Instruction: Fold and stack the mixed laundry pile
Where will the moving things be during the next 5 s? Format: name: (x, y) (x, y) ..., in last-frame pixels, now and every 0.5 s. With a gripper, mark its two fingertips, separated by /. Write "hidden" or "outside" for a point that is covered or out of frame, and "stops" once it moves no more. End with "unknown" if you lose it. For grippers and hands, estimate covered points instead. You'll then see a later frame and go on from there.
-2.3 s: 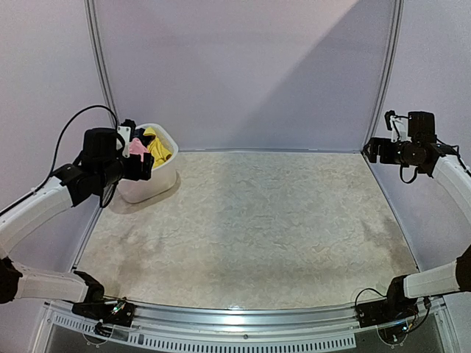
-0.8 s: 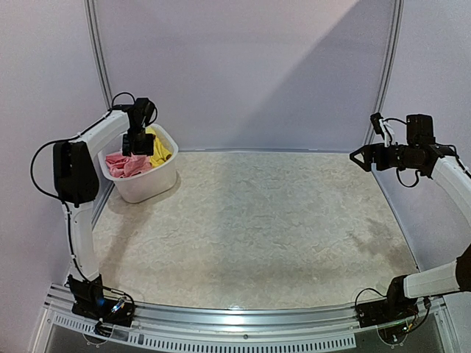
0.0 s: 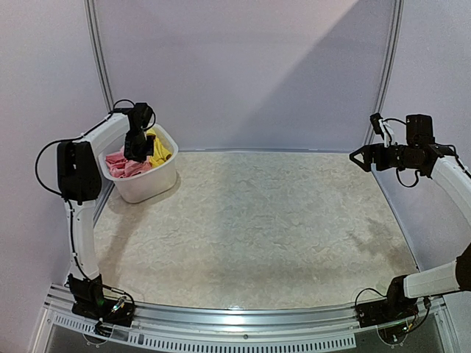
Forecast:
pink patterned shorts: (129, 161) (128, 146) (133, 137) (189, 161) (222, 191) (254, 221) (254, 220) (254, 220) stops
robot's left gripper: (142, 162)/(142, 162) (122, 104)/(122, 104) (134, 74)/(134, 74) (212, 97)/(212, 97) (253, 141)/(273, 134) (169, 163)/(190, 166) (160, 183)/(179, 191) (153, 175)/(168, 189) (176, 189)/(179, 201) (178, 199)/(180, 210) (181, 200)/(182, 213)
robot's right gripper: (351, 156)/(369, 153) (350, 156)/(368, 153) (348, 151)/(362, 145) (351, 149)/(356, 139) (346, 158)/(354, 147) (313, 243)/(312, 227) (307, 260)/(303, 243) (310, 254)/(308, 245) (307, 228)/(307, 226) (309, 222)/(308, 220) (308, 223)/(308, 221)

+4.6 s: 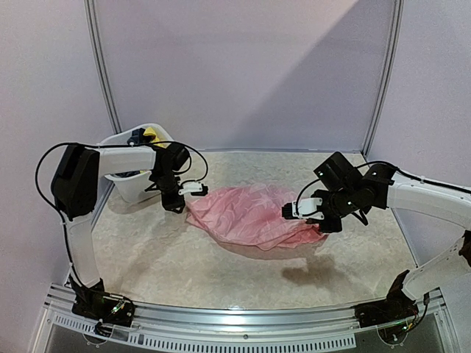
pink patterned shorts: (256, 217) (256, 217) (257, 217) (262, 199) (241, 164) (231, 168) (238, 190) (266, 223) (269, 228) stops
robot's left gripper: (179, 203)/(180, 213) (183, 198)/(184, 211) (192, 204)/(192, 204) (171, 148)/(171, 148) (136, 93)/(136, 93) (93, 78)/(93, 78) (180, 66)/(180, 66) (224, 144)/(224, 144) (206, 135)/(225, 145) (221, 178)/(238, 195) (216, 247)/(229, 263)
robot's right gripper: (308, 222)/(308, 220) (307, 222)/(307, 221) (307, 222)/(307, 221) (327, 166)/(327, 164) (345, 127)/(346, 126) (380, 121)/(380, 120) (352, 130)/(352, 129) (343, 180)/(344, 180) (343, 168)/(356, 169) (358, 197)/(367, 190) (350, 233)/(352, 227)

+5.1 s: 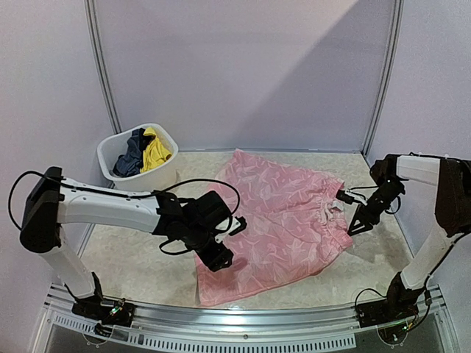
pink patterned shorts: (269, 228) (269, 228) (278, 232) (278, 232) (278, 232) (278, 232) (277, 231) (273, 230) stops
robot's left gripper: (217, 250)/(230, 266) (220, 250)/(233, 266) (214, 226)/(230, 241) (201, 178)/(221, 183) (205, 190)/(221, 190) (205, 201)/(217, 202) (208, 202)/(208, 202) (194, 200)/(203, 199) (194, 166)/(209, 168) (219, 254)/(228, 263) (203, 271)/(212, 280)
robot's right gripper: (349, 234)/(352, 228) (343, 238)/(343, 238) (366, 244)/(369, 240) (360, 196)/(365, 193) (345, 186)/(351, 188) (344, 187)/(347, 189) (345, 185)/(345, 185) (343, 176)/(343, 177) (348, 177)/(355, 179) (356, 232)/(358, 229) (354, 248)/(356, 246)

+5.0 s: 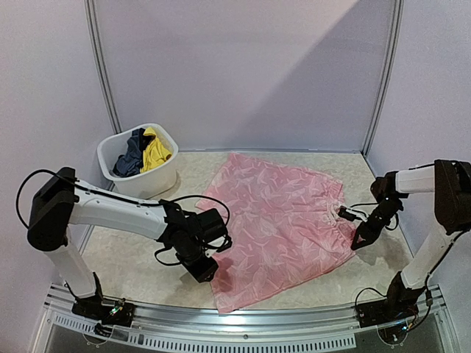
pink patterned shorts: (272, 230) (274, 230) (274, 230) (274, 230) (274, 230) (273, 229) (269, 226) (268, 225) (267, 224) (267, 220) (269, 216)
robot's left gripper: (202, 271)/(212, 281) (196, 258)/(207, 271) (227, 290)/(230, 308) (228, 302)/(228, 319) (227, 305)/(227, 313) (223, 301)/(223, 301) (213, 292)/(213, 292) (209, 287)/(209, 287) (207, 287)/(207, 287) (202, 275)/(202, 275) (204, 223)/(204, 223)
robot's right gripper: (354, 249)/(356, 246) (355, 249)/(359, 244) (357, 217)/(362, 208) (357, 218)/(363, 209) (361, 221)/(366, 210) (363, 242)/(366, 227) (360, 250)/(355, 235) (359, 253)/(352, 241) (356, 253)/(350, 242) (355, 243)/(355, 241) (362, 244)/(361, 242)

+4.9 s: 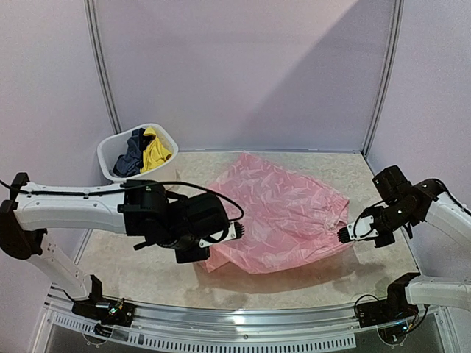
pink patterned shorts: (269, 218) (268, 212) (274, 202) (277, 205) (275, 199) (272, 202) (269, 206) (271, 206) (272, 205) (274, 205) (277, 205)
robot's left gripper: (202, 241)/(202, 241) (209, 171)/(209, 171) (236, 134)/(236, 134) (257, 131)/(257, 131) (245, 126)/(245, 126) (220, 129)/(220, 129) (211, 141)/(211, 141) (227, 142)/(227, 142) (241, 142)/(241, 142) (247, 137)/(247, 137) (247, 141)/(247, 141)
robot's right gripper: (359, 239)/(359, 237) (361, 250)/(360, 248) (359, 223)/(359, 222) (357, 220)/(357, 220) (356, 215)/(356, 214) (360, 224)/(361, 224) (359, 232)/(359, 231) (352, 226)/(353, 226) (350, 216)/(350, 216) stops

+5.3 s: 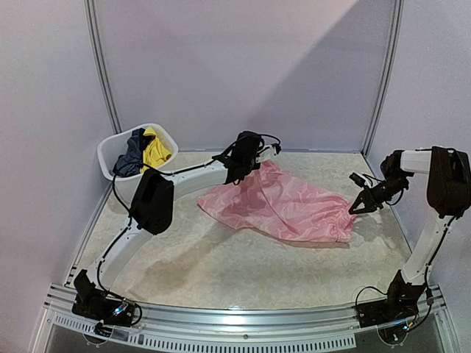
pink patterned shorts: (278, 205) (279, 204) (280, 204) (280, 203) (280, 202) (280, 202) (281, 203) (283, 204) (287, 208) stops
robot's left gripper: (250, 148)/(250, 148) (251, 148)/(251, 148) (247, 149)/(248, 152) (240, 138)/(246, 154) (241, 116)/(265, 133) (245, 204)/(263, 205) (235, 208)/(254, 208) (221, 206)/(240, 207) (208, 192)/(228, 194) (235, 153)/(257, 162) (231, 176)/(248, 185)
robot's right gripper: (351, 212)/(352, 212) (355, 214)/(356, 215) (357, 213)/(357, 214) (357, 211)/(363, 216) (365, 186)/(372, 187) (345, 199)/(349, 199) (346, 209)/(351, 208) (348, 215)/(353, 213) (352, 221)/(358, 220) (363, 201)/(373, 201) (355, 219)/(361, 216)

